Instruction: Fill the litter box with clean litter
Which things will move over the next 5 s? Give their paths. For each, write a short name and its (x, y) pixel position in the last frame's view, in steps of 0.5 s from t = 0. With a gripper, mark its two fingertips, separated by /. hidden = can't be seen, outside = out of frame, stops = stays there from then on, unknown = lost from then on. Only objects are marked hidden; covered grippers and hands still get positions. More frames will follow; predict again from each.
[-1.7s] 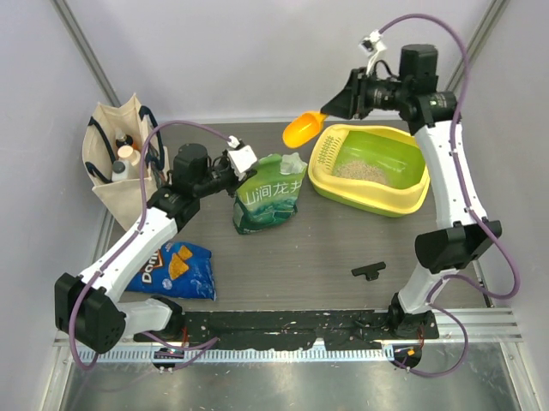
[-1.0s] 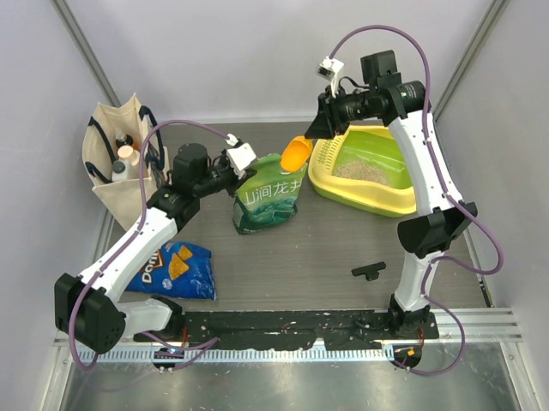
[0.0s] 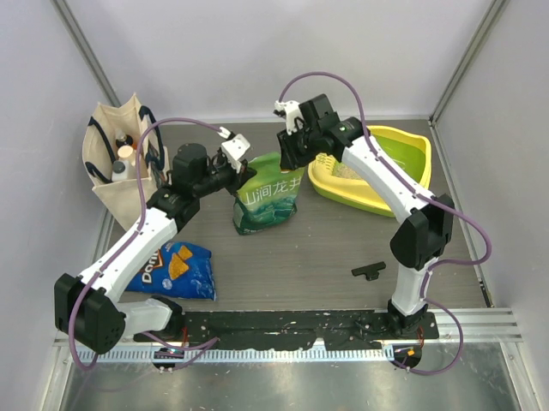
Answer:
orange plastic scoop: (285, 172) (282, 176) (279, 174) (279, 169) (285, 160) (295, 154) (304, 151) (309, 150) (313, 149) (317, 147) (332, 141)
robot's right gripper: (285, 166)/(291, 163) (278, 174)/(284, 171) (275, 172)/(279, 172) (283, 161)/(286, 164) (291, 150)/(294, 153) (302, 144)/(304, 148) (314, 140)/(316, 145) (319, 144)/(320, 149) (320, 141)/(321, 147) (334, 136)/(334, 141) (339, 133)/(339, 139)

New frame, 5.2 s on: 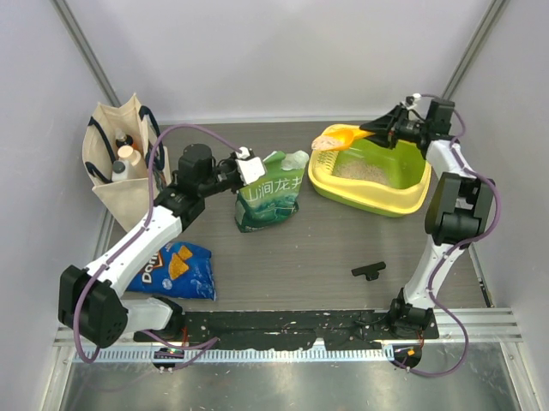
orange plastic scoop: (344, 137) (386, 142) (405, 147) (377, 128) (327, 125) (311, 131) (305, 140) (298, 150) (291, 159) (286, 168) (283, 174)
robot's left gripper: (260, 165)/(260, 165) (260, 167)/(261, 167) (260, 167)/(260, 167) (260, 168)/(261, 168) (270, 147)/(276, 157) (272, 156)/(272, 156) (270, 150)/(270, 150) (271, 150)/(271, 150) (271, 148)/(271, 148) (271, 150)/(271, 150) (248, 138)/(261, 150)
robot's right gripper: (360, 129)/(360, 134) (408, 133)/(410, 138) (415, 141)/(420, 145) (376, 119)/(383, 119) (335, 108)/(341, 107) (322, 108)/(327, 104) (310, 131)/(313, 125) (297, 146)/(300, 140) (289, 149)/(294, 145) (287, 159)/(293, 157) (285, 172)/(291, 170)

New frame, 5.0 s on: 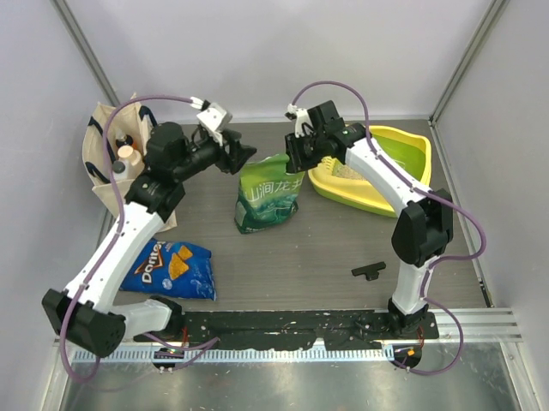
orange plastic scoop: (282, 175) (284, 169) (291, 161) (300, 154) (309, 150) (313, 146) (324, 140) (353, 136) (390, 140) (384, 135) (359, 100)
robot's left gripper: (243, 136)/(256, 148) (233, 140)/(247, 153) (234, 143)/(248, 156) (237, 135)/(251, 149) (241, 134)/(255, 147) (243, 124)/(256, 138) (244, 124)/(257, 138) (249, 126)/(261, 141) (252, 129)/(264, 144) (252, 131)/(264, 145) (257, 142)/(269, 162)
robot's right gripper: (286, 173)/(291, 171) (285, 169)/(290, 171) (291, 151)/(294, 155) (308, 146)/(310, 151) (316, 140)/(317, 145) (326, 135)/(326, 140) (334, 132)/(334, 138) (374, 124)/(373, 129) (405, 134)/(408, 139) (388, 129)/(394, 132) (366, 91)/(372, 91)

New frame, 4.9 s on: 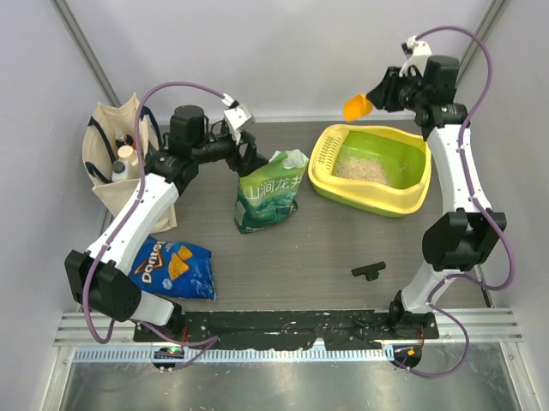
orange plastic scoop: (365, 104) (321, 121) (306, 146) (300, 157) (291, 167) (284, 176) (281, 176) (283, 171) (288, 165) (298, 161) (306, 160)
robot's left gripper: (256, 140)/(269, 160) (259, 151)/(266, 165) (262, 160)/(264, 163) (264, 163)/(264, 163) (264, 165)/(264, 165) (265, 167)/(265, 167) (267, 167)/(267, 167) (265, 167)/(265, 167) (257, 170)/(257, 170) stops
robot's right gripper: (368, 97)/(375, 96) (315, 112)/(320, 109) (311, 135)/(314, 130) (294, 155)/(298, 150) (289, 158)/(296, 155) (284, 172)/(291, 170) (279, 174)/(284, 174) (287, 166)/(291, 169) (294, 157)/(297, 161) (305, 150)/(307, 155) (314, 151)/(315, 156)

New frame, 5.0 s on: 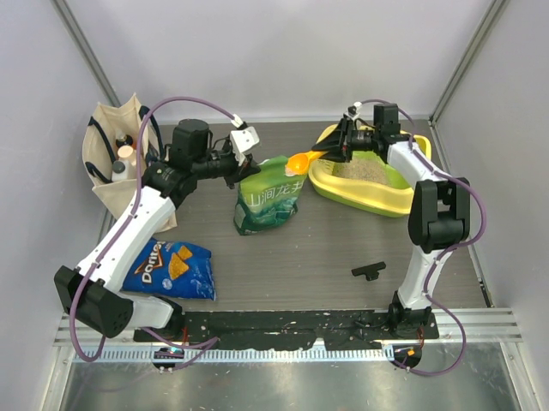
orange plastic scoop: (307, 160) (310, 159) (313, 157) (316, 155) (325, 151) (354, 139) (391, 131) (397, 140) (391, 140) (384, 140) (337, 195)
robot's right gripper: (314, 150)/(315, 155) (318, 148)/(318, 153) (323, 146)/(323, 151) (332, 142)/(332, 148) (335, 142)/(335, 147) (373, 127)/(372, 132) (413, 123)/(413, 128) (411, 136)/(415, 140) (424, 127)/(431, 128) (392, 132)/(400, 130) (341, 210)/(344, 208)

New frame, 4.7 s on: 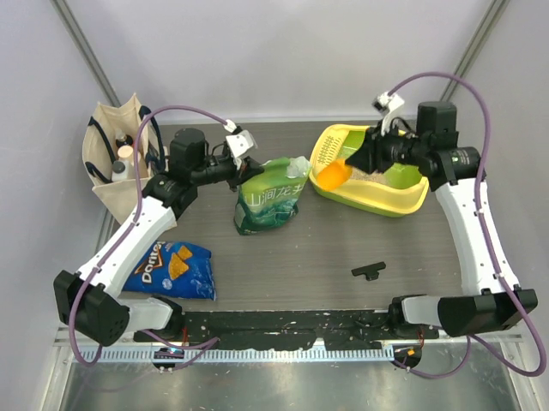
orange plastic scoop: (341, 170) (334, 218) (329, 248) stops
robot's left gripper: (265, 169)/(265, 169) (263, 170)/(263, 170) (260, 169)/(260, 169) (260, 169)/(260, 169) (260, 169)/(260, 169) (261, 170)/(261, 170) (255, 156)/(266, 175) (251, 161)/(262, 177) (258, 167)/(262, 175) (256, 165)/(256, 165) (254, 163)/(254, 163)
robot's right gripper: (349, 160)/(355, 156) (340, 233)/(343, 231) (335, 230)/(339, 231) (336, 232)/(340, 233) (344, 226)/(356, 225) (349, 230)/(360, 225) (328, 164)/(340, 161) (301, 153)/(314, 151) (303, 162)/(311, 161) (305, 162)/(305, 162) (304, 163)/(304, 163)

